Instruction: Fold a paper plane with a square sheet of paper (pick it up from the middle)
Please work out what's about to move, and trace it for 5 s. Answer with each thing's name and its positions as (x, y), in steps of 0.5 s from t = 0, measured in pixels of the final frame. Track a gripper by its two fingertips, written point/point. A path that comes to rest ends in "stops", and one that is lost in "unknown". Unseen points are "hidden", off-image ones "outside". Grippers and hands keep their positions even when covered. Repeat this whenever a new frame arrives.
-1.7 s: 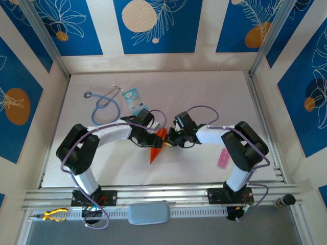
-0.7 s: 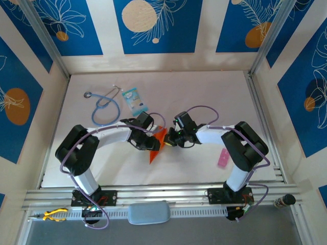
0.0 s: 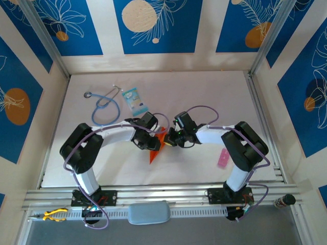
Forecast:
orange paper plane: (157, 141) (157, 141) (157, 141) (157, 141) (156, 141) (153, 140) (152, 139) stops
robot's left gripper: (154, 149)/(158, 150) (154, 149)/(157, 150) (154, 150)/(156, 150) (155, 148)/(156, 149) (156, 148)/(158, 149) (149, 145)/(150, 146) (148, 145)/(152, 145) (148, 144)/(154, 144) (149, 143)/(155, 143) (148, 140)/(156, 140) (144, 133)/(154, 132)
robot's right gripper: (165, 142)/(165, 142) (165, 141)/(165, 141) (165, 141)/(165, 141) (165, 141)/(165, 141) (165, 141)/(166, 141) (175, 139)/(177, 140) (177, 139)/(179, 141) (177, 139)/(180, 141) (179, 138)/(182, 140) (185, 135)/(189, 138) (184, 132)/(188, 134)

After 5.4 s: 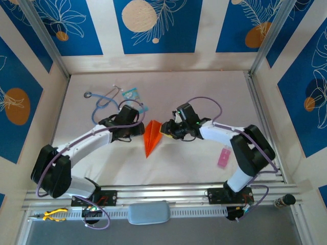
robot's left gripper: (131, 131)/(141, 129) (125, 134)/(134, 131) (125, 134)/(134, 132) (126, 134)/(135, 132) (126, 135)/(135, 132) (126, 135)/(135, 133) (126, 136)/(135, 133) (127, 136)/(136, 133) (126, 136)/(136, 134) (96, 126)/(113, 122) (89, 122)/(106, 120)
robot's right gripper: (162, 131)/(166, 133) (158, 134)/(160, 135) (162, 133)/(162, 133) (160, 133)/(162, 134) (161, 135)/(161, 135) (160, 131)/(160, 131) (163, 130)/(163, 130) (164, 131)/(164, 131) (163, 129)/(167, 130) (195, 115)/(206, 116) (210, 111)/(223, 111)

